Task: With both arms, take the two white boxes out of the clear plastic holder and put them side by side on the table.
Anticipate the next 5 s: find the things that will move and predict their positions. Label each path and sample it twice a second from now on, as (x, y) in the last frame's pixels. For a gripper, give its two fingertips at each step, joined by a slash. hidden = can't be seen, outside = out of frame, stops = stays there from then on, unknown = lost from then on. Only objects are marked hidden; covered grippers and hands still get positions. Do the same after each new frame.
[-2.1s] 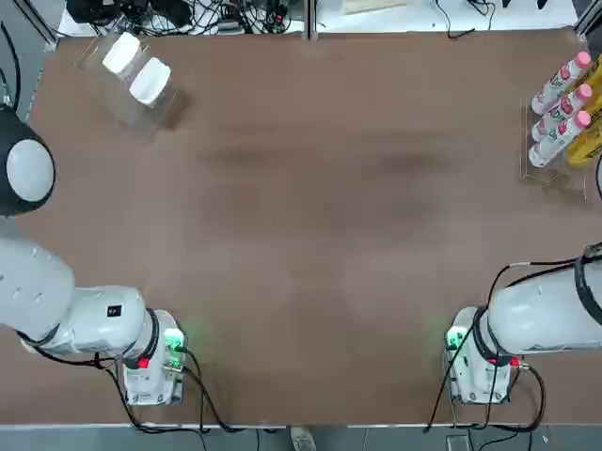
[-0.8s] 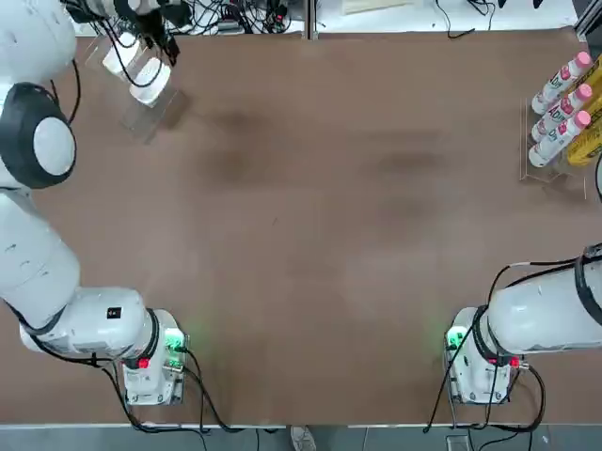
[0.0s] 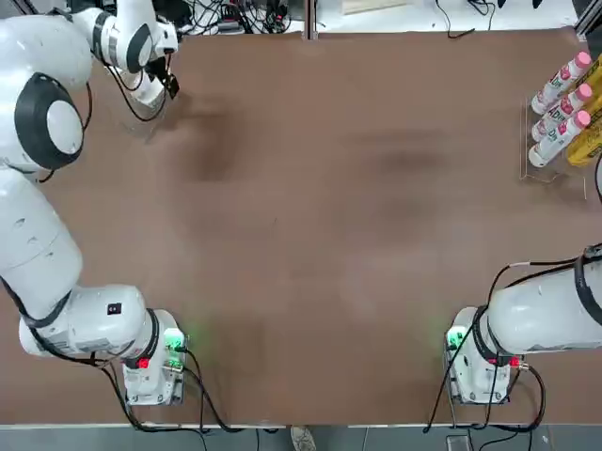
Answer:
white rounded box: (150, 81) (150, 81) (153, 82) (166, 80) (211, 97) (262, 151) (293, 212) (306, 189) (313, 171) (318, 171) (319, 171)
left gripper: (146, 85)/(173, 98) (144, 86)/(167, 100) (144, 85)/(165, 96) (158, 81)/(179, 91) (205, 93)/(227, 102) (260, 146)/(281, 152) (291, 207)/(313, 214) (303, 185)/(324, 191) (309, 170)/(329, 176) (310, 168)/(338, 173) (308, 133)/(340, 133)

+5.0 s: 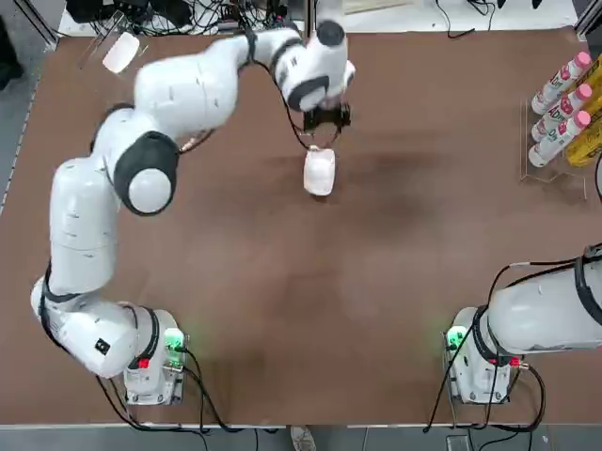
white rounded box: (319, 171) (319, 171) (319, 171) (319, 171) (319, 171) (319, 171) (319, 171) (319, 171) (318, 170) (316, 163) (330, 123)
white rounded box: (121, 53) hidden (121, 53) (121, 53) (121, 53) (121, 53) (123, 56) (134, 53) (147, 52) (151, 55) (161, 58)
left gripper: (308, 133)/(340, 133) (245, 81)/(276, 86) (168, 56)/(193, 68) (136, 56)/(156, 72) (119, 59)/(137, 76) (116, 64)/(132, 77) (118, 61)/(131, 72) (129, 58)/(143, 68) (143, 58)/(157, 67) (147, 60)/(161, 69) (158, 59)/(172, 69)
right gripper: (499, 8)/(535, 8) (469, 21)/(501, 22) (421, 39)/(451, 47) (371, 85)/(398, 98) (326, 136)/(353, 151) (315, 155)/(337, 172) (313, 165)/(332, 183) (314, 166)/(330, 185) (316, 163)/(328, 180) (318, 156)/(326, 174) (333, 112)/(341, 130)

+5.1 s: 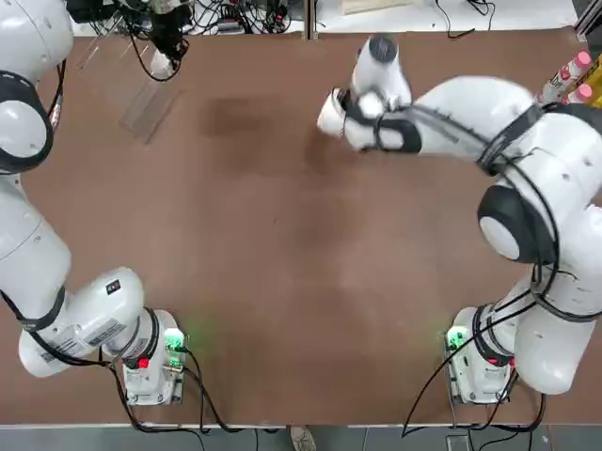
white rounded box: (334, 113) (357, 72) (362, 52) (374, 51) (378, 51) (371, 58) (367, 63) (366, 67) stops
white rounded box: (164, 58) (207, 70) (248, 97) (263, 110) (295, 136) (309, 157) (311, 163) stops
left gripper: (161, 59)/(175, 69) (203, 71)/(219, 79) (244, 95)/(261, 101) (258, 107)/(275, 113) (290, 135)/(307, 141) (304, 156)/(321, 160) (302, 149)/(323, 151) (285, 119)/(312, 117) (239, 82)/(266, 81) (177, 58)/(200, 63) (115, 33)/(134, 46)
right gripper: (337, 101)/(344, 119) (363, 60)/(371, 79) (368, 46)/(373, 65) (376, 45)/(379, 64) (378, 44)/(380, 63) (370, 50)/(373, 70) (366, 55)/(369, 76) (363, 57)/(366, 80) (362, 57)/(365, 82) stops

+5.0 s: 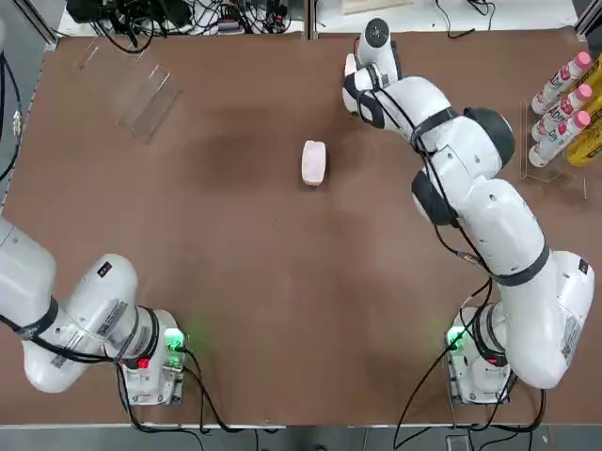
left gripper: (115, 33)/(134, 46) (91, 26)/(111, 37) (79, 23)/(101, 33) (75, 22)/(101, 28) (77, 21)/(105, 24) (78, 21)/(107, 23) stops
right gripper: (359, 54)/(363, 86) (357, 51)/(360, 86) (350, 53)/(356, 87) (335, 73)/(346, 100) (322, 105)/(338, 128) (315, 129)/(331, 150) (311, 141)/(328, 161) (310, 146)/(326, 167) (311, 148)/(326, 169) stops

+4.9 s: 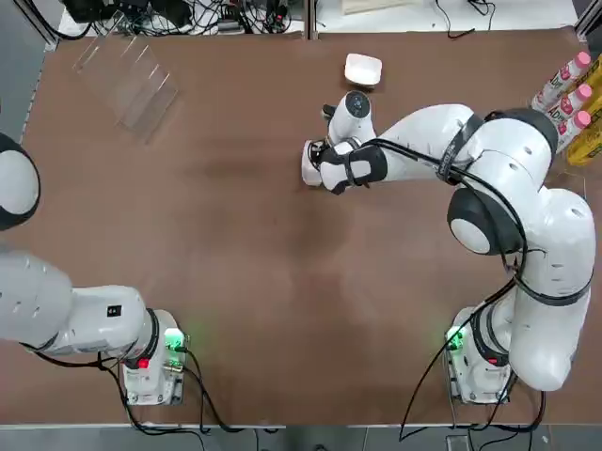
white rounded box: (313, 163) (314, 160) (322, 147) (357, 90) (392, 63) (408, 57) (410, 64) (406, 64) (405, 66) stops
right gripper: (312, 151)/(322, 170) (314, 149)/(323, 167) (324, 135)/(332, 154) (363, 79)/(368, 98) (399, 55)/(399, 74) (413, 50)/(412, 69) (411, 55)/(410, 75) (408, 55)/(407, 76) (406, 58)/(405, 78) stops

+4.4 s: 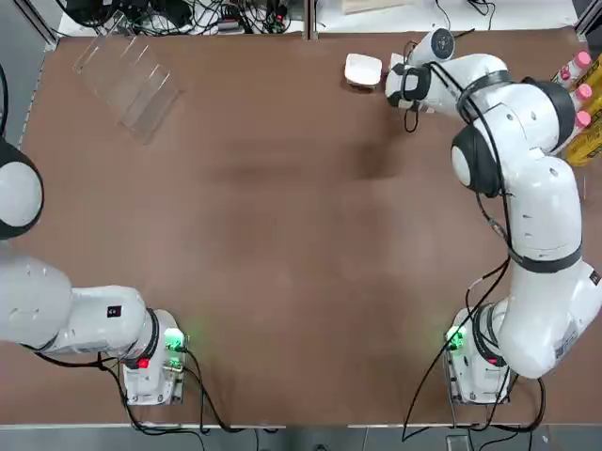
right gripper: (406, 58)/(405, 79) (405, 59)/(404, 80) (404, 60)/(403, 81) (404, 60)/(403, 82) (404, 56)/(403, 85) (405, 49)/(408, 78) (409, 39)/(418, 65) (406, 34)/(423, 54) (406, 30)/(431, 44) (439, 20)/(467, 32) (477, 10)/(510, 18)

